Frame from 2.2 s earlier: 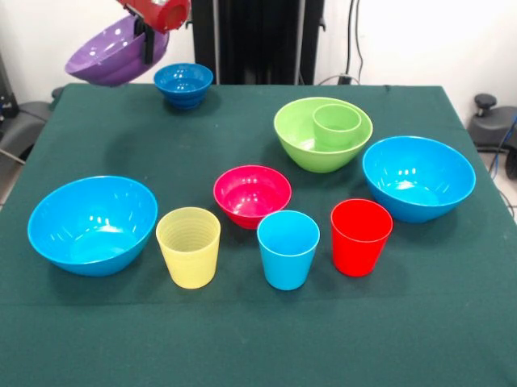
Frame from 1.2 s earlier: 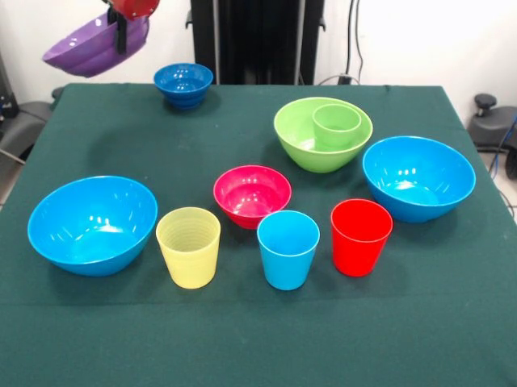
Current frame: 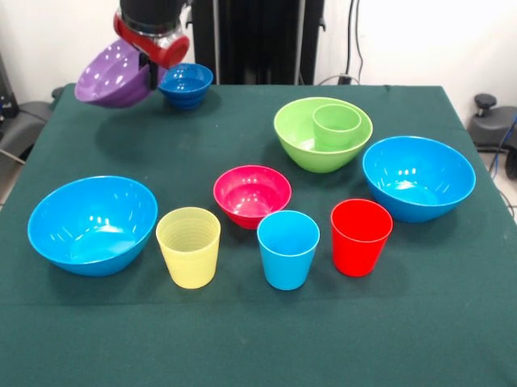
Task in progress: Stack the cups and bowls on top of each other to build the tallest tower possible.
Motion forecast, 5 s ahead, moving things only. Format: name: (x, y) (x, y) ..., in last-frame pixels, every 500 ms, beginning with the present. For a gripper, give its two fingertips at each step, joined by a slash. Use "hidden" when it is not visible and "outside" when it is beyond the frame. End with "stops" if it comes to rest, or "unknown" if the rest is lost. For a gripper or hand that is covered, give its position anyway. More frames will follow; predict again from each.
purple bowl: (120, 73) (121, 82) (114, 80) (105, 78) (95, 80) (90, 87) (87, 90) (85, 91) (82, 92) (84, 93) (87, 94)
gripper: (152, 89)/(152, 89) (155, 100)/(155, 100) (146, 98)/(146, 98) (137, 94)/(137, 94) (121, 96)/(121, 96) (118, 103)/(118, 103) (114, 105)/(114, 105) (112, 106)/(112, 106) (109, 107)/(109, 107) (110, 108)/(110, 108) (115, 109)/(115, 109)

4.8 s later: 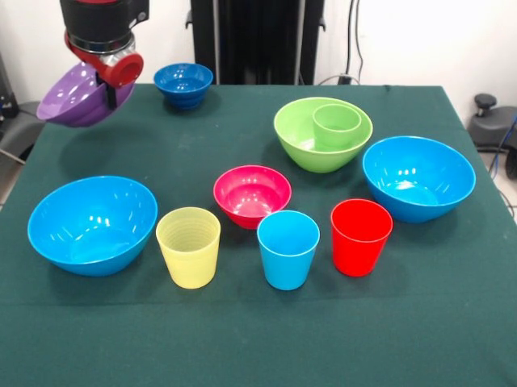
purple bowl: (86, 94) (90, 94) (108, 124) (121, 131) stops
gripper: (113, 108)/(113, 108) (118, 110)/(118, 110) (125, 117)/(107, 102) (124, 117)/(106, 102) (125, 117)/(107, 102) (124, 118)/(106, 102) (124, 117)/(106, 102) (114, 111)/(96, 95) (115, 103)/(94, 87) (113, 95)/(92, 78) (114, 92)/(93, 75)

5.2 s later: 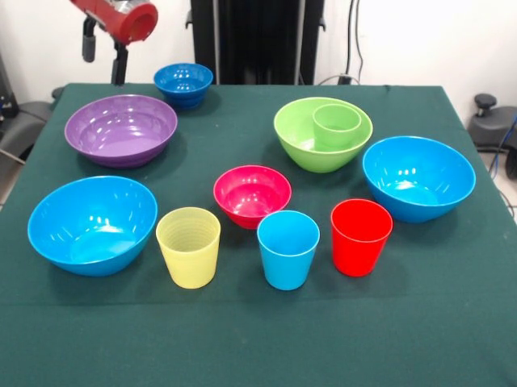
gripper: (115, 90)/(94, 73) (143, 59)/(121, 42) (190, 64)/(166, 48) (215, 71)/(191, 55) (237, 65)/(212, 49) (237, 60)/(213, 43) (229, 64)/(206, 46) (227, 61)/(205, 43) (223, 61)/(200, 42) (210, 63)/(188, 44) (209, 62)/(188, 44)

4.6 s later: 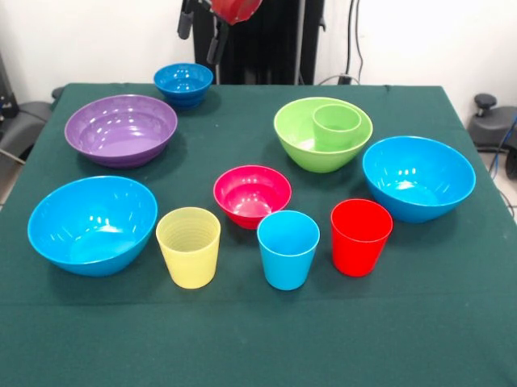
gripper: (210, 63)/(188, 44) (207, 62)/(186, 44) (206, 62)/(184, 44) (207, 64)/(186, 46) (219, 63)/(197, 45) (257, 60)/(234, 42) (282, 63)/(260, 43) (257, 62)/(237, 42) (191, 62)/(175, 41) (160, 62)/(147, 42) (173, 65)/(158, 45)

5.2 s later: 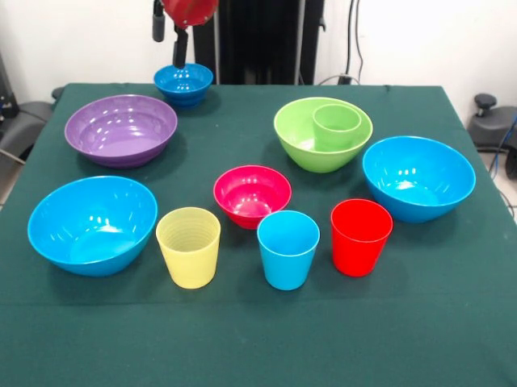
gripper: (176, 67)/(161, 47) (204, 67)/(186, 48) (220, 69)/(202, 50) (174, 82)/(158, 64) (154, 97)/(138, 79) (180, 111)/(163, 93) (194, 107)/(177, 89) (193, 100)/(176, 81) (188, 104)/(170, 85) (186, 115)/(169, 96) (210, 124)/(191, 104)

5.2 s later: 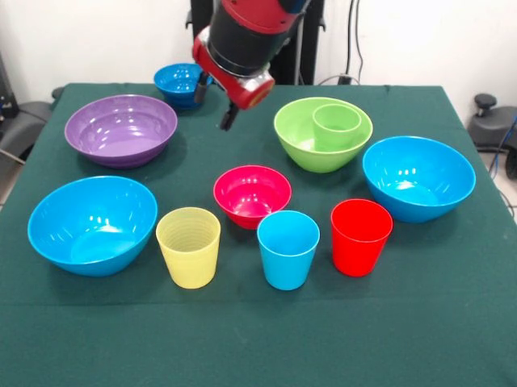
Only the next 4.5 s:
gripper: (219, 126)/(200, 106) (236, 138)/(217, 118) (239, 145)/(220, 125) (246, 147)/(226, 127) (254, 153)/(234, 133) (256, 180)/(234, 161) (256, 184)/(236, 167) (260, 179)/(241, 162) (263, 172)/(245, 155) (256, 168)/(238, 151)

